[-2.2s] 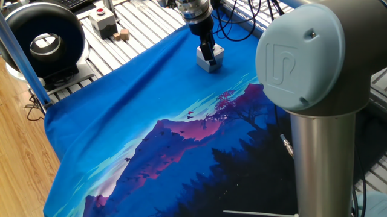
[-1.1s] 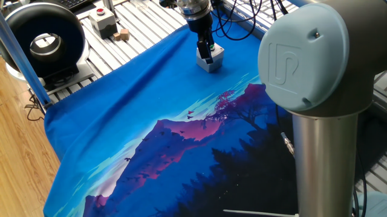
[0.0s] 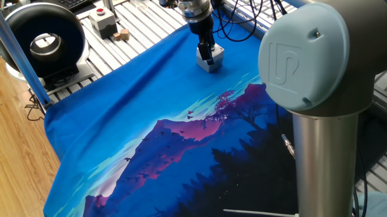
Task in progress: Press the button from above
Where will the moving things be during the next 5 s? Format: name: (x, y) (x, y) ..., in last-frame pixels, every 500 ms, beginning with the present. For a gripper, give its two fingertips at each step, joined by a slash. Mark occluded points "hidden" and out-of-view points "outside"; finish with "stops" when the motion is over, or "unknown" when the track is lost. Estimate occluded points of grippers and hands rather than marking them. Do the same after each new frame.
grey box with green button: (210, 58) (210, 58) (210, 58) (209, 57) (205, 56) stops
gripper: (211, 64)/(213, 46) (210, 65)/(212, 48) (209, 65)/(211, 48) (206, 62)/(208, 45) (201, 62)/(204, 45) (200, 62)/(203, 45) (204, 60)/(207, 43) (202, 60)/(205, 43) (201, 62)/(204, 45) stops

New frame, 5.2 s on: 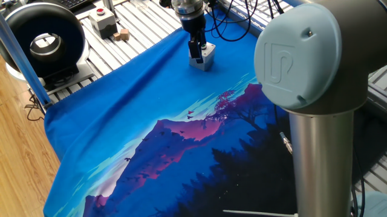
gripper: (200, 62)/(204, 45) (200, 57)/(203, 40) (195, 53)/(200, 36) (197, 54)/(202, 38) (198, 58)/(203, 42) (198, 62)/(203, 45) (198, 62)/(203, 45) (196, 63)/(202, 46) (196, 62)/(202, 45) (197, 58)/(203, 42) (197, 58)/(203, 41)

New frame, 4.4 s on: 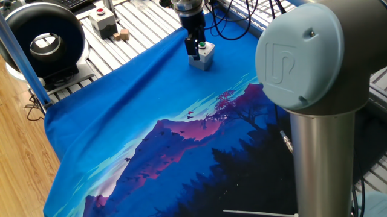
gripper: (197, 59)/(203, 43) (197, 57)/(203, 41) (197, 60)/(202, 44) (198, 61)/(204, 45) (197, 62)/(202, 46) (197, 63)/(202, 47) (198, 59)/(203, 43) (198, 54)/(203, 38) (194, 52)/(200, 37) (191, 51)/(197, 37) (188, 52)/(194, 38)

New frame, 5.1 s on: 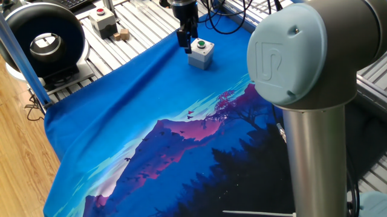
gripper: (189, 53)/(195, 39) (192, 54)/(197, 40) (194, 55)/(200, 42) (196, 57)/(201, 43) (198, 55)/(201, 47) (198, 48)/(198, 48) (198, 41)/(198, 41) (197, 37)/(197, 37) (198, 38)/(198, 38) (199, 38)/(199, 38) (202, 41)/(202, 40)

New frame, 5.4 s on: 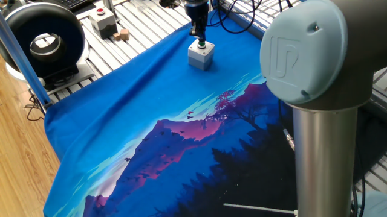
gripper: (202, 41)/(202, 41) (205, 42)/(205, 42) (204, 42)/(204, 42) (203, 42)/(203, 42) (204, 43)/(204, 43) (204, 43)/(204, 43) (202, 44)/(202, 44) (201, 45)/(201, 45) (197, 45)/(197, 45) (196, 41)/(196, 41) (196, 32)/(196, 32)

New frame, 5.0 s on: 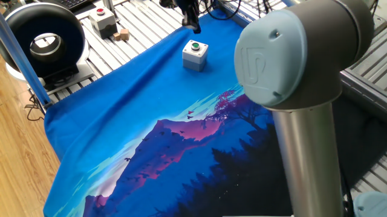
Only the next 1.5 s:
gripper: (197, 33)/(197, 33) (187, 27)/(187, 27) (174, 20)/(174, 19) (168, 14)/(169, 14)

